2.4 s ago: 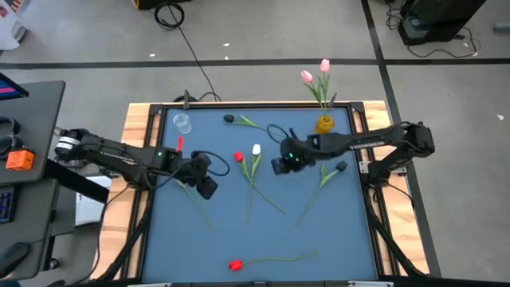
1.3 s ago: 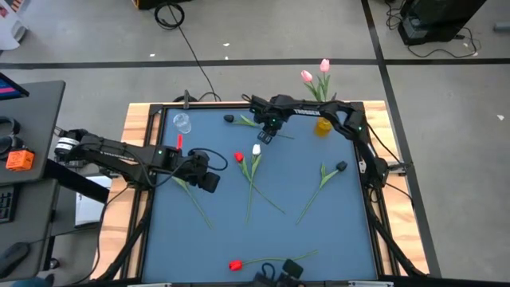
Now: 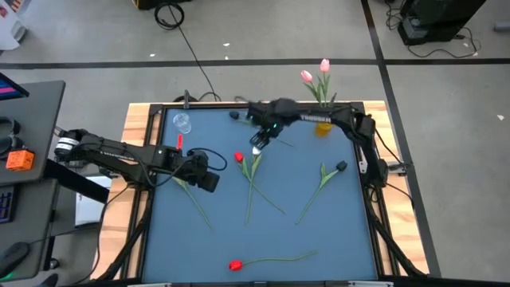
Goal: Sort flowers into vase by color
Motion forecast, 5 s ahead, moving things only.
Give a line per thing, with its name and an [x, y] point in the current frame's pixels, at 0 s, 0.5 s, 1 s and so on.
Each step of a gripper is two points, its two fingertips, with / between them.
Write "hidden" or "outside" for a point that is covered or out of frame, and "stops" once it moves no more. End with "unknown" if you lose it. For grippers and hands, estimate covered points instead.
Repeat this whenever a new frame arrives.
red tulip with leaves: [255, 183] [255, 183] [253, 183] [259, 183] [258, 190] [258, 194] [258, 194] [253, 191] [249, 149] [232, 155] [224, 159]
white tulip: [253, 179] [253, 179] [253, 179] [257, 183] [261, 186] [263, 188] [263, 188] [263, 188] [271, 182] stops
robot's left gripper: [208, 180]/[214, 183] [205, 183]/[211, 187] [204, 185]/[210, 189] [205, 186]/[211, 189] [203, 184]/[209, 188] [203, 177]/[208, 182] [202, 179]/[207, 183] [202, 177]/[207, 182] [209, 172]/[213, 178] [224, 166]/[225, 174] [228, 167]/[227, 175]
robot's right gripper: [263, 143]/[269, 137] [239, 164]/[245, 156] [245, 179]/[251, 170] [253, 179]/[256, 174] [261, 161]/[267, 154] [248, 192]/[251, 182] [250, 194]/[254, 185] [249, 186]/[250, 185] [245, 146]/[245, 146] [226, 147]/[227, 147] [220, 155]/[220, 155]

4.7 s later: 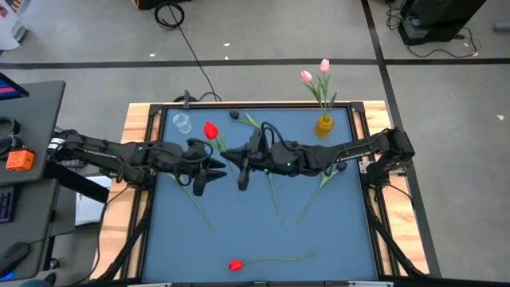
red tulip with leaves: [225, 157] [224, 160] [224, 159] [222, 166] [226, 166] [233, 160] [233, 155] [232, 153] [239, 148] [304, 117] [332, 100]
robot's left gripper: [225, 166]/[226, 173] [228, 167]/[227, 176] [228, 169]/[227, 178] [228, 169]/[227, 177] [226, 175]/[225, 183] [230, 167]/[230, 176] [240, 165]/[240, 171] [240, 171]/[240, 171] [233, 173]/[233, 177] [226, 166]/[228, 173] [224, 158]/[227, 165]
robot's right gripper: [222, 153]/[222, 153] [220, 157]/[220, 157] [220, 156]/[220, 156] [220, 165]/[220, 164] [223, 163]/[223, 163] [230, 156]/[230, 156] [229, 156]/[229, 156] [228, 156]/[228, 155] [237, 149]/[237, 148] [300, 115]/[300, 115] [336, 93]/[336, 93]

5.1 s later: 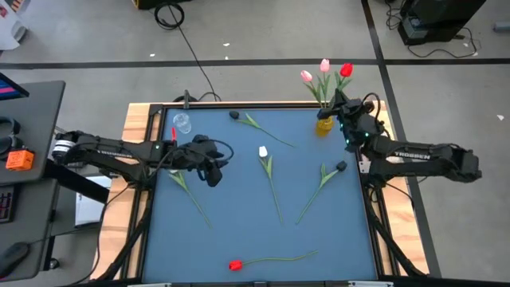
leafless red tulip: [267, 260] [267, 260] [267, 260] [267, 260] [267, 260] [267, 260] [267, 260] [267, 260] [267, 260] [266, 256] [266, 222]
robot's left gripper: [224, 155]/[227, 162] [223, 151]/[227, 158] [222, 144]/[226, 150] [206, 159]/[212, 163] [202, 187]/[207, 191] [202, 187]/[208, 189] [218, 195]/[220, 201] [217, 200]/[217, 207] [216, 200]/[217, 207] [213, 199]/[214, 206] [215, 190]/[218, 196]
robot's right gripper: [336, 89]/[337, 89] [342, 80]/[342, 80] [334, 86]/[335, 86] [326, 102]/[332, 101] [322, 120]/[328, 122] [302, 148]/[305, 149] [272, 192]/[274, 189] [262, 249]/[261, 243] [263, 261]/[262, 255] [264, 255]/[264, 254] [267, 221]/[268, 220]

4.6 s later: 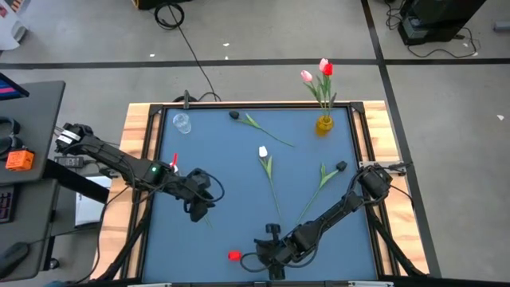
leafless red tulip: [266, 254] [266, 214] [258, 182] [253, 171] [249, 177] [257, 169] [286, 147] [343, 108] [342, 96] [333, 90] [327, 95]
robot's left gripper: [213, 198]/[215, 205] [218, 188]/[221, 194] [238, 165]/[239, 173] [240, 152]/[240, 157] [240, 165]/[240, 166] [241, 167]/[241, 168] [240, 151]/[241, 159] [237, 146]/[240, 154] [235, 137]/[239, 143] stops
robot's right gripper: [263, 252]/[263, 252] [265, 212]/[265, 212] [258, 175]/[258, 175] [249, 170]/[249, 170] [242, 179]/[245, 173] [238, 177]/[239, 175] [276, 135]/[276, 135] [344, 94]/[345, 94] [349, 80]/[349, 80] [340, 77]/[340, 77] [328, 94]/[332, 93]

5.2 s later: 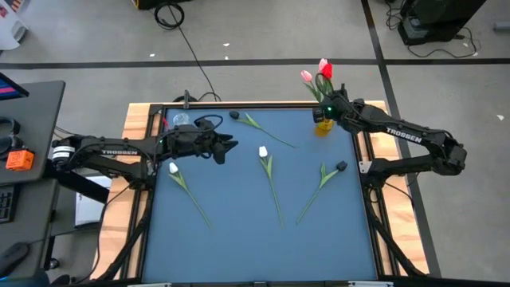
black tulip: [321, 187] [321, 187] [321, 187] [321, 187] [321, 188] [320, 190] [320, 192] [300, 196] [268, 190] [257, 188] [254, 189]
robot's left gripper: [232, 137]/[237, 142] [228, 151]/[234, 156] [226, 172]/[231, 179] [224, 183]/[228, 191] [223, 188]/[226, 196] [221, 185]/[225, 193] [221, 184]/[225, 192] [223, 182]/[226, 192] [234, 170]/[236, 183] [244, 168]/[244, 181] [250, 166]/[250, 175]
robot's right gripper: [328, 105]/[334, 104] [324, 131]/[331, 130] [318, 155]/[325, 156] [317, 182]/[324, 179] [330, 184]/[327, 177] [326, 187]/[321, 182] [323, 188]/[323, 188] [302, 201]/[302, 200] [257, 187]/[258, 187] [252, 186]/[253, 187] [251, 185]/[252, 186]

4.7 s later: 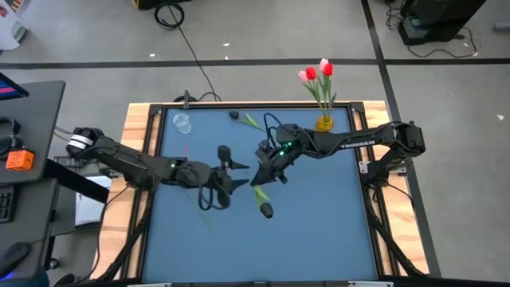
black tulip: [255, 187] [254, 189] [253, 192] [244, 178] [225, 140] [201, 104] [173, 84] [170, 82] [167, 86] [165, 95] [159, 94]
robot's left gripper: [249, 166]/[249, 179] [249, 170]/[249, 175] [248, 173]/[248, 174] [245, 183]/[245, 183] [230, 147]/[230, 147] [202, 103]/[202, 103] [177, 87]/[177, 87] [175, 88]/[175, 88] [174, 91]/[174, 91] [170, 102]/[170, 102] [160, 95]/[160, 95]
robot's right gripper: [251, 186]/[252, 186] [250, 183]/[251, 184] [248, 178]/[249, 179] [249, 147]/[248, 144] [256, 130]/[255, 126] [252, 142]/[252, 138] [250, 146]/[250, 142] [251, 143]/[251, 138] [252, 143]/[251, 137] [252, 139]/[252, 133] [254, 131]/[254, 125]

